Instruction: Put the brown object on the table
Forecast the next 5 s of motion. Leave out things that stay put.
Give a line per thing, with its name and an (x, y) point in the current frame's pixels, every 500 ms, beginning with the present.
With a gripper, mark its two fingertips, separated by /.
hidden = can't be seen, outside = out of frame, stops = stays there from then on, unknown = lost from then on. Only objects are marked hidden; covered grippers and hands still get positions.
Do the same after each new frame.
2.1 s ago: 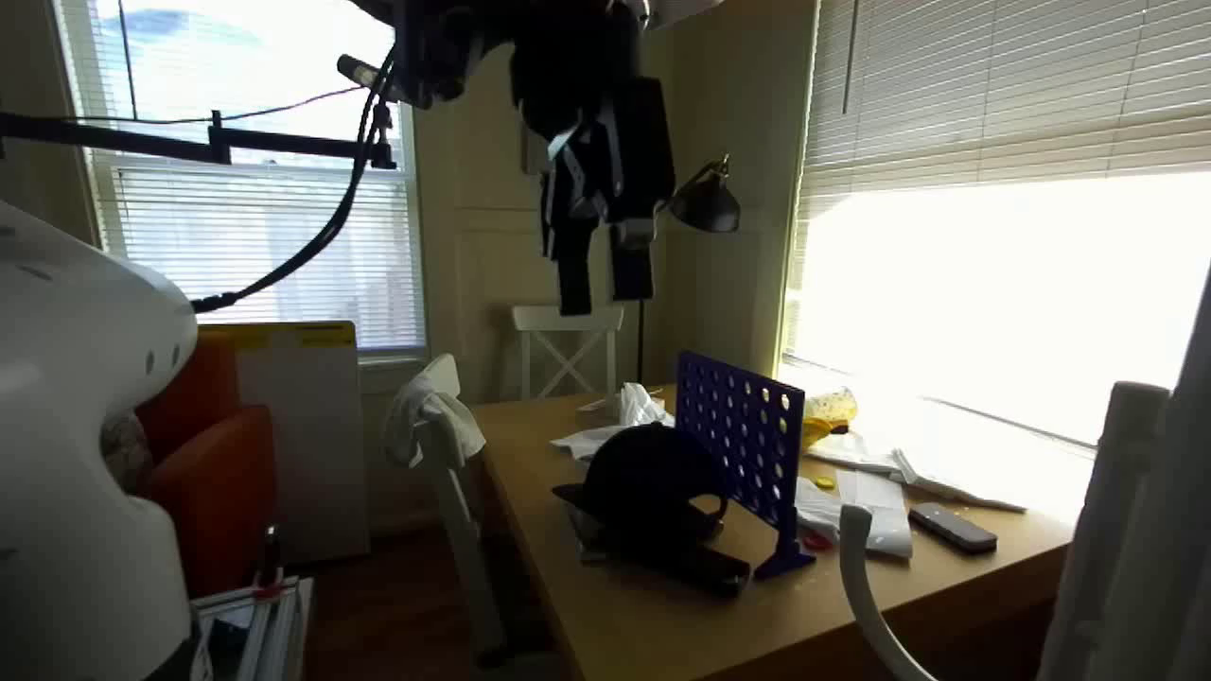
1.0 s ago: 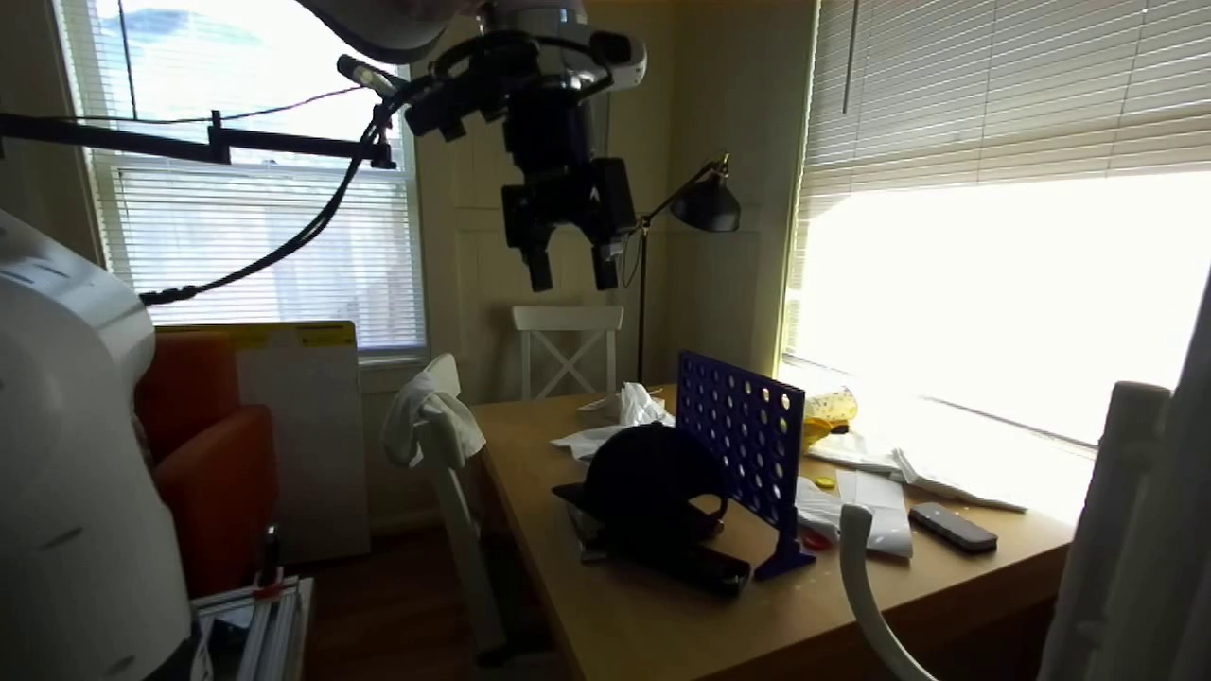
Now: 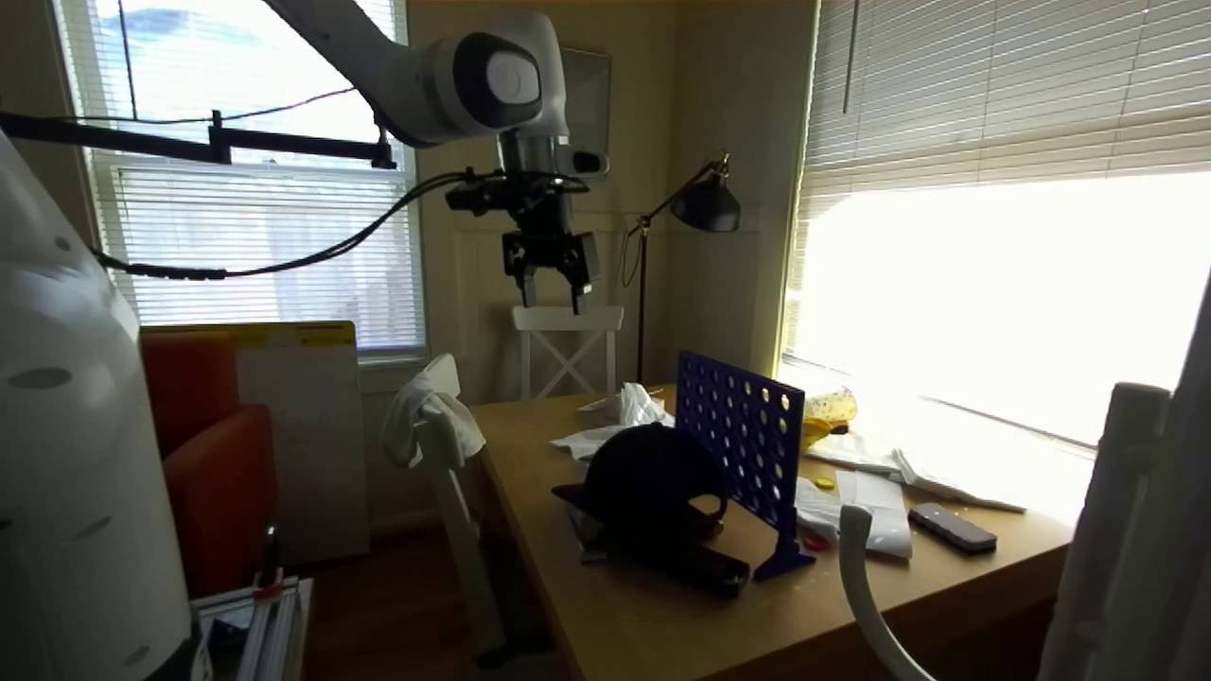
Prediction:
gripper: (581, 311)/(536, 305) (584, 308)/(538, 303) (575, 339)/(533, 330) (603, 365)/(575, 352) (583, 371)/(566, 361) (589, 372)/(572, 362) (603, 397)/(587, 385) (630, 414)/(613, 401) (653, 427)/(636, 416) (659, 432)/(642, 420) (669, 453)/(652, 438)

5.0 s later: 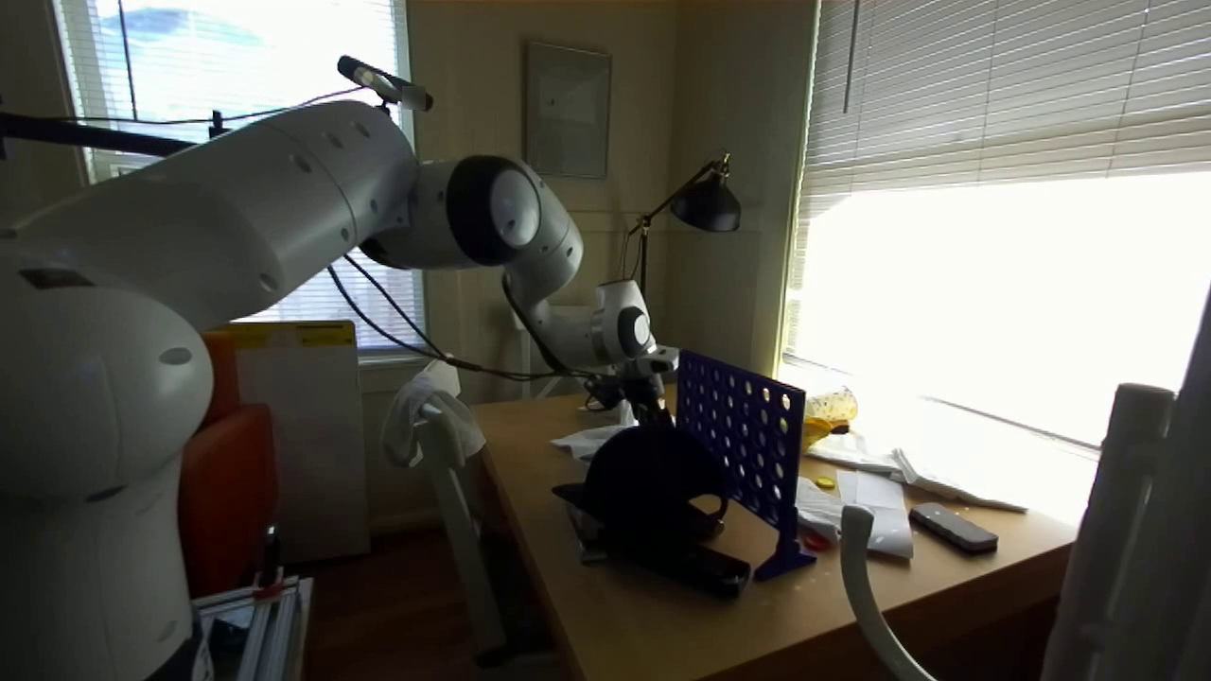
small brown cup: hidden hidden hidden hidden hidden (643, 408) (615, 389) (589, 395) (565, 401) (559, 401) (537, 410)
gripper: (669, 453)/(652, 438) (674, 455)/(657, 438) (676, 454)/(659, 437) (673, 454)/(662, 443) (668, 448)/(656, 438) (658, 412)/(646, 406) (628, 398)/(613, 390) (599, 414)/(585, 406) (578, 413)/(564, 404) (568, 416)/(554, 407) (547, 423)/(530, 413)

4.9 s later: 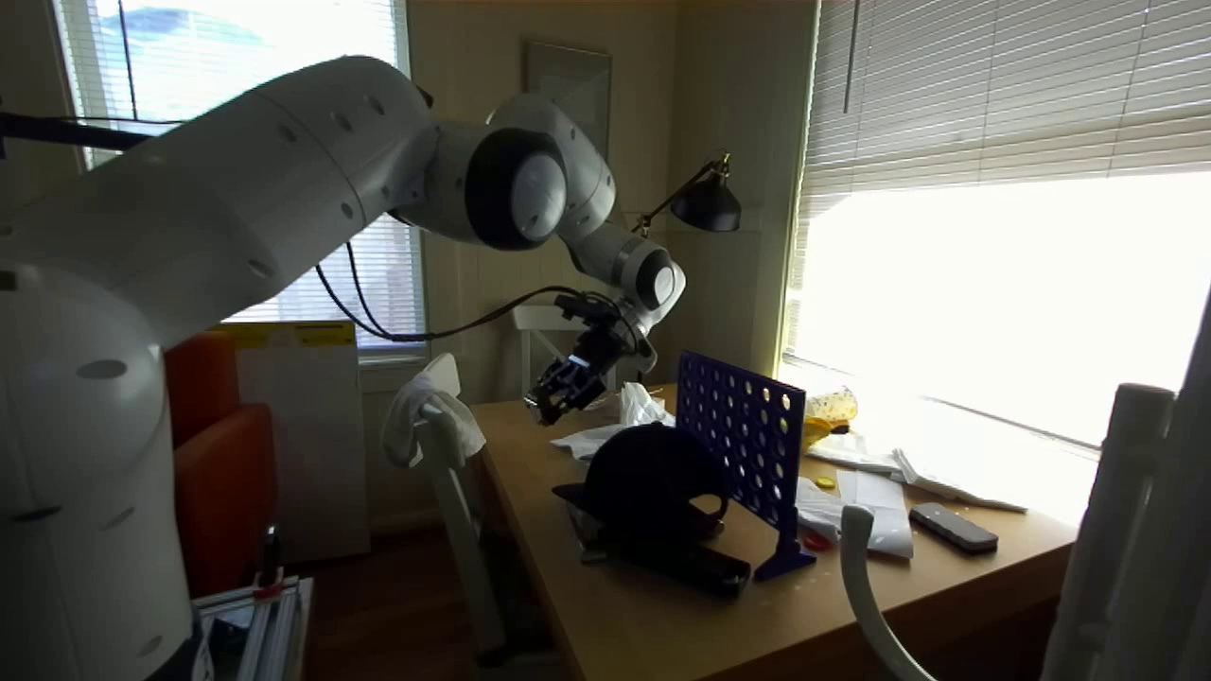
small brown cup: (539, 407) (525, 430) (524, 441) (522, 455) (517, 469) (519, 471) (520, 475) (524, 475) stops
gripper: (548, 421)/(532, 411) (532, 442)/(515, 431) (532, 454)/(514, 442) (530, 469)/(510, 457) (525, 483)/(505, 470) (528, 485)/(507, 474) (529, 487)/(508, 476) (532, 490)/(511, 480) (537, 487)/(515, 477) (544, 483)/(523, 473) (555, 483)/(529, 471)

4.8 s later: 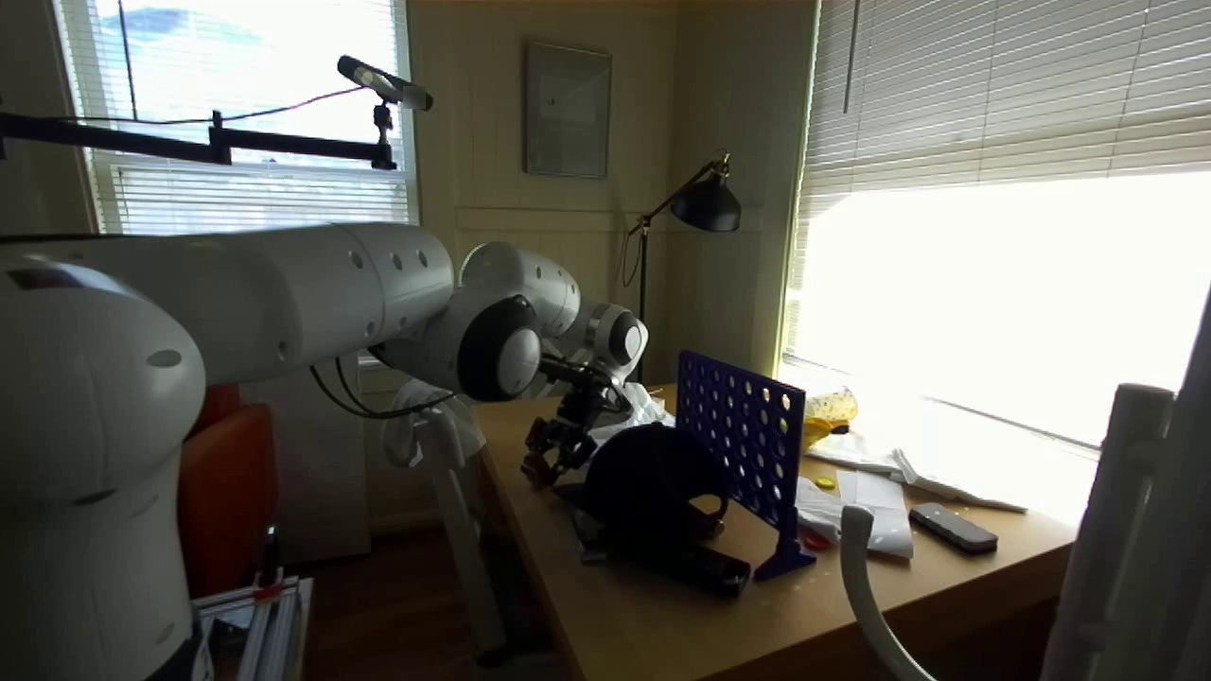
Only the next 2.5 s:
gripper: (548, 482)/(527, 473) (562, 483)/(533, 469) (576, 470)/(545, 459) (595, 430)/(565, 421) (626, 410)/(592, 404) (624, 405)/(587, 400)

